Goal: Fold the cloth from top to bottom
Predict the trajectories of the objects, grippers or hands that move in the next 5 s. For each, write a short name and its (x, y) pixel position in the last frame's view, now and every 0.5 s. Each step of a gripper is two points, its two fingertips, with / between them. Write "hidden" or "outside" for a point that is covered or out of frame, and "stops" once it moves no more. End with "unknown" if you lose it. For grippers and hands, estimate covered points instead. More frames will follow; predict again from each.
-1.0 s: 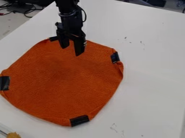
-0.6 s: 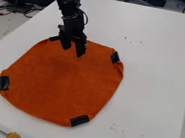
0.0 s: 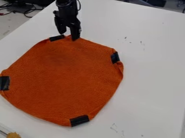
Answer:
orange cloth with black tape: (64, 79) (64, 79) (63, 79) (63, 78) (62, 76) (62, 75) (63, 74) (64, 79) (66, 83) stops
black robot gripper: (62, 33)/(75, 40) (54, 30)/(67, 36) (53, 30)/(63, 36) (56, 37)/(61, 39) (57, 36)/(59, 38) (57, 33)/(60, 34) (61, 32)/(64, 33) (68, 46)/(71, 47) (75, 60)/(78, 62) (79, 71)/(82, 73) (77, 66)/(89, 76)

